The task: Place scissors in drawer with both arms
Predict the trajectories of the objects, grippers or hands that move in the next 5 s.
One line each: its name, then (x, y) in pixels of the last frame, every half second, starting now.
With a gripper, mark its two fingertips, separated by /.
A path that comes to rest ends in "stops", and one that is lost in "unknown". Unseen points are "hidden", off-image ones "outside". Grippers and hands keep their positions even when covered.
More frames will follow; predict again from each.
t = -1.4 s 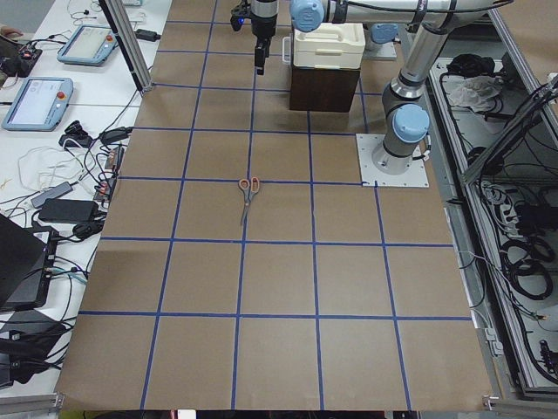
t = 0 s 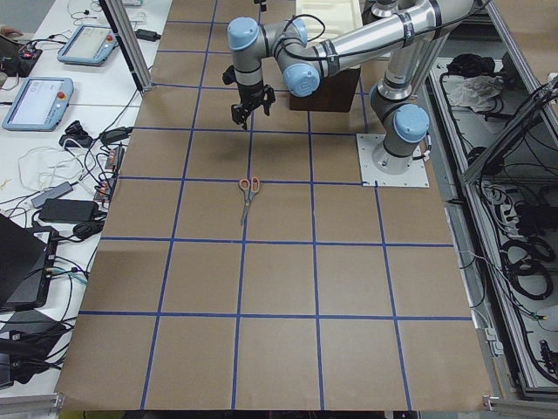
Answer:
robot's left gripper: (246, 130)/(266, 118) (240, 166)/(265, 160) (230, 187)/(254, 188) (232, 195)/(255, 199) (237, 197)/(258, 199) (240, 197)/(261, 198) (244, 196)/(263, 197) (246, 198)/(258, 198) (247, 198)/(255, 199) (245, 197)/(253, 198) (239, 196)/(247, 197)
robot's right gripper: (265, 14)/(259, 7) (276, 33)/(261, 32) (285, 41)/(267, 47) (283, 41)/(265, 49) (282, 45)/(265, 54) (284, 45)/(267, 55) (287, 49)/(271, 59) (287, 50)/(272, 60) (286, 52)/(274, 60) (283, 52)/(271, 59) (277, 51)/(265, 58)

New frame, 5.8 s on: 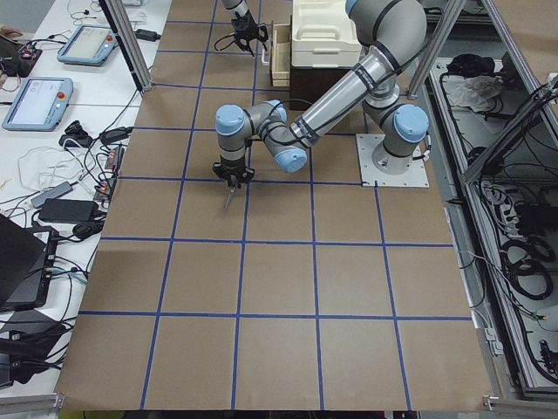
orange-handled scissors: (233, 184) (233, 164) (233, 145) (233, 135) (231, 128) (230, 121) (231, 114) (232, 105) (241, 78) (250, 67) (259, 56)
wooden drawer with white handle: (292, 57) (287, 57) (281, 58) (277, 58) (273, 58) stops
robot's left gripper: (231, 183)/(240, 185) (230, 161)/(239, 162) (230, 145)/(239, 147) (231, 136)/(240, 138) (229, 128)/(238, 130) (227, 125)/(236, 127) (227, 121)/(236, 123) (229, 108)/(238, 109) (237, 85)/(245, 86) (251, 64)/(259, 64) (260, 56)/(268, 55)
robot's right gripper: (267, 52)/(256, 57) (262, 54)/(251, 59) (255, 56)/(245, 60) (251, 56)/(241, 60) (248, 57)/(238, 60) (245, 57)/(235, 60) (245, 55)/(232, 59) (242, 48)/(223, 52) (234, 25)/(213, 25) outside outside

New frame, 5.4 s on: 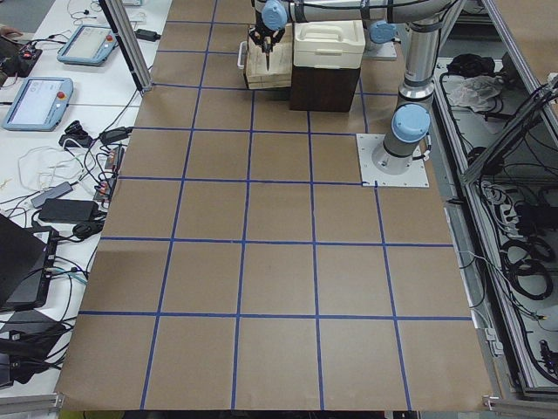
orange-handled scissors: (267, 47) (272, 48) (274, 49) (275, 52) stops
robot's left gripper: (265, 52)/(273, 51) (269, 51)/(276, 51) (273, 56)/(280, 56) (273, 59)/(280, 58) (272, 60)/(281, 59) (263, 54)/(283, 53) (253, 51)/(274, 49) (243, 45)/(265, 40) (242, 53)/(257, 40) (251, 61)/(258, 46) (257, 69)/(260, 52)

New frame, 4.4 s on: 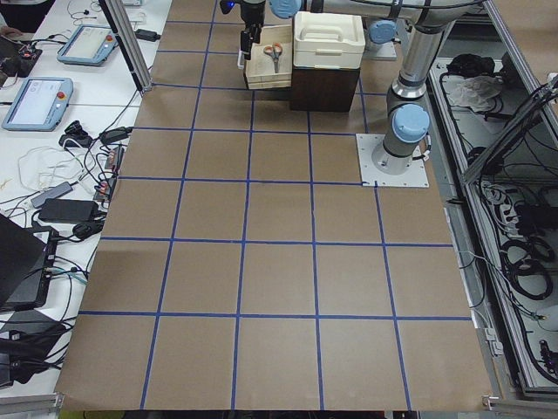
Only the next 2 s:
robot's left gripper: (250, 61)/(258, 45) (256, 68)/(260, 52) stops

